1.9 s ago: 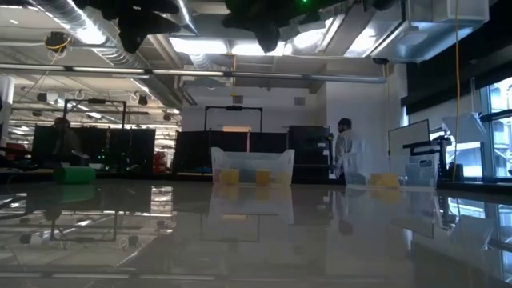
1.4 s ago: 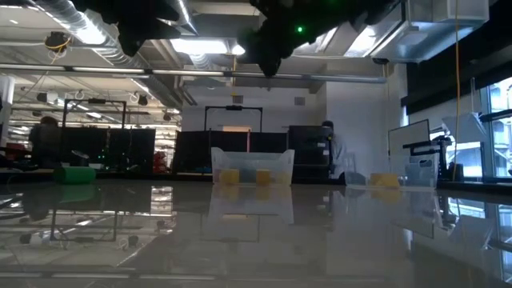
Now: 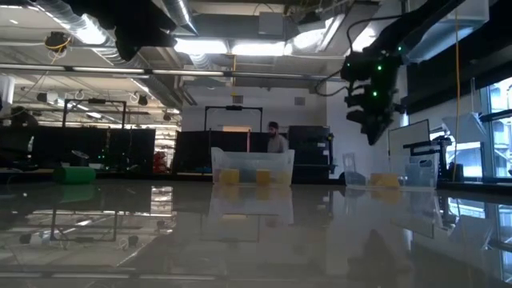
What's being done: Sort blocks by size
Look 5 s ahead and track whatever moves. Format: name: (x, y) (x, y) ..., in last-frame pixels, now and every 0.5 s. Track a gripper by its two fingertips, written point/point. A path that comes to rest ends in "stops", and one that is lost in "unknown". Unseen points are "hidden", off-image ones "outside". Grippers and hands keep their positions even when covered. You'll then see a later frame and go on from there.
small green block: (372, 134) (360, 166) (352, 178) stops
robot's left gripper: (175, 42)/(173, 29) (175, 44)/(174, 31) (178, 38)/(175, 27) (167, 59)/(161, 51) (117, 96)/(106, 91) outside outside outside outside outside outside
robot's right gripper: (372, 145)/(373, 145) (373, 146)/(383, 143) (312, 114)/(320, 118) (268, 71)/(269, 84) (231, 87)/(236, 100) (207, 85)/(213, 100) (211, 100)/(218, 119) stops

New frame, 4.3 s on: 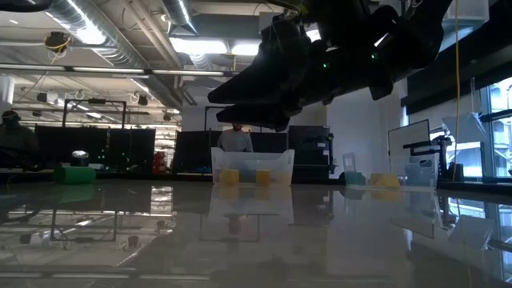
robot's left gripper: outside outside outside outside (75, 42)/(63, 33) outside outside outside outside outside outside
robot's right gripper: (210, 99)/(218, 118) (210, 100)/(218, 118) (211, 100)/(218, 118) (211, 84)/(217, 103) (218, 27)/(220, 52) outside/(220, 14) outside/(220, 5) outside outside outside outside

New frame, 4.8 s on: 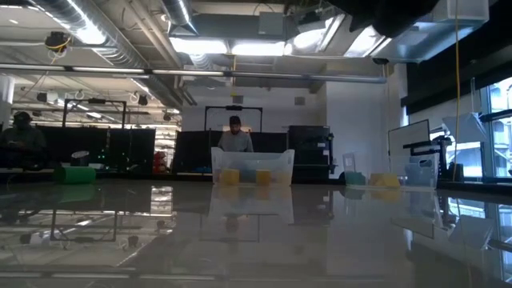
robot's left gripper: outside outside outside outside outside outside outside (152, 63)/(158, 61) (97, 137)/(108, 142) (67, 166)/(79, 174) (63, 180)/(73, 186)
robot's right gripper: outside outside outside outside outside outside outside (368, 26)/(378, 39) (312, 85)/(324, 93) (315, 95)/(325, 103) (315, 96)/(326, 104)

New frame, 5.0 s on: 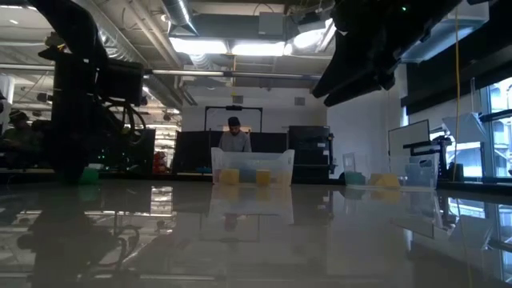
green cylinder block: (79, 174) (90, 174) (110, 158) (170, 79) (185, 15) (183, 14) (181, 17) (178, 19) (251, 6) hidden hidden
robot's left gripper: (63, 180)/(73, 186) (71, 179)/(76, 183) (90, 166)/(94, 168) (160, 99)/(158, 93) (180, 40)/(174, 28) (186, 31)/(180, 17) (182, 24)/(173, 10) (182, 31)/(169, 9) (144, 66)/(126, 44) (140, 73)/(123, 52) (141, 71)/(124, 49)
robot's right gripper: (315, 96)/(326, 104) (319, 98)/(327, 107) (317, 95)/(324, 104) (277, 37)/(281, 55) (241, 9)/(248, 43) outside/(199, 15) outside outside/(174, 3) outside outside outside

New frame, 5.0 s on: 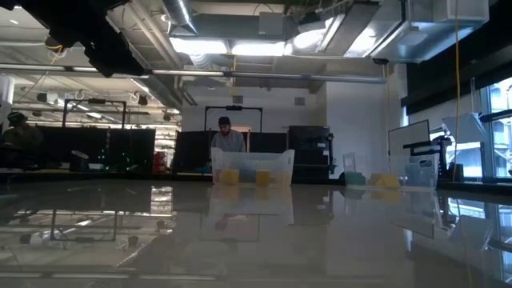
robot's left gripper: (141, 71)/(124, 49) (147, 63)/(131, 39) (147, 63)/(132, 39) (147, 63)/(132, 39) (147, 63)/(132, 39) (147, 63)/(132, 38) (159, 44)/(141, 18) (105, 78)/(83, 61) outside outside (2, 119)/outside
robot's right gripper: outside outside outside outside outside outside (331, 23)/(333, 47) (270, 98)/(281, 106) (266, 102)/(277, 110) (261, 98)/(273, 107) (259, 97)/(272, 105)

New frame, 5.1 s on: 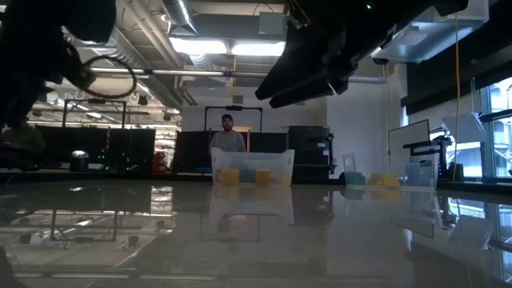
blue block: hidden hidden hidden hidden hidden (77, 132) (151, 61) (195, 17) (192, 14) (190, 12) (209, 6)
robot's left gripper: (7, 125)/outside outside outside outside outside (72, 130)/(61, 130) (162, 73)/(155, 68) (196, 30)/(188, 19) (198, 10)/outside (198, 11)/outside (193, 20)/outside
robot's right gripper: (259, 97)/(272, 106) (260, 97)/(272, 106) (259, 97)/(272, 105) (260, 97)/(272, 106) (260, 97)/(272, 105) (260, 97)/(272, 105) (242, 72)/(261, 87) outside/(225, 27) outside/(198, 4) outside outside/(208, 4)

